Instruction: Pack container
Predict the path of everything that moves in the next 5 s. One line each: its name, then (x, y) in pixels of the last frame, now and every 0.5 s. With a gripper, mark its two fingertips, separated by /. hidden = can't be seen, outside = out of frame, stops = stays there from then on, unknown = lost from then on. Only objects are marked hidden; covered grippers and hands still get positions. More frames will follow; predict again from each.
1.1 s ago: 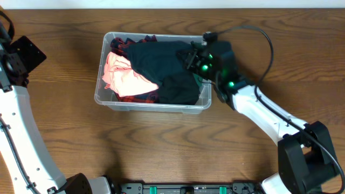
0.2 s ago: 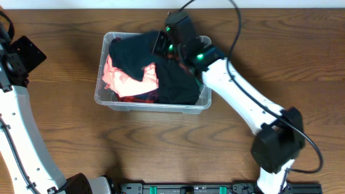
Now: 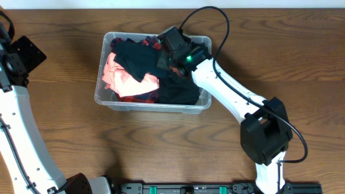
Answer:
dark navy folded garment: (142, 59) (144, 58) (145, 58) (144, 59) (147, 60) stops
robot's right gripper: (166, 62)/(167, 62) (164, 48)/(176, 51) (145, 40)/(152, 39) (141, 62)/(150, 60) (154, 33)/(182, 23) (202, 39)/(237, 29) (293, 61)/(344, 60) outside (290, 110)/(321, 118) (268, 106)/(294, 113) (266, 106)/(293, 113)

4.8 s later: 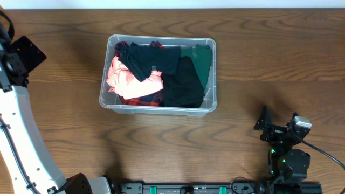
robot's left gripper: outside/(29, 53) outside/(29, 53) (5, 75)/(34, 51) (35, 80)/(70, 63) (69, 101)/(102, 94) (75, 118)/(106, 112) (82, 122)/(111, 117) (94, 127)/(120, 122) (95, 127)/(121, 122) (98, 127)/(124, 123) (98, 127)/(124, 123)

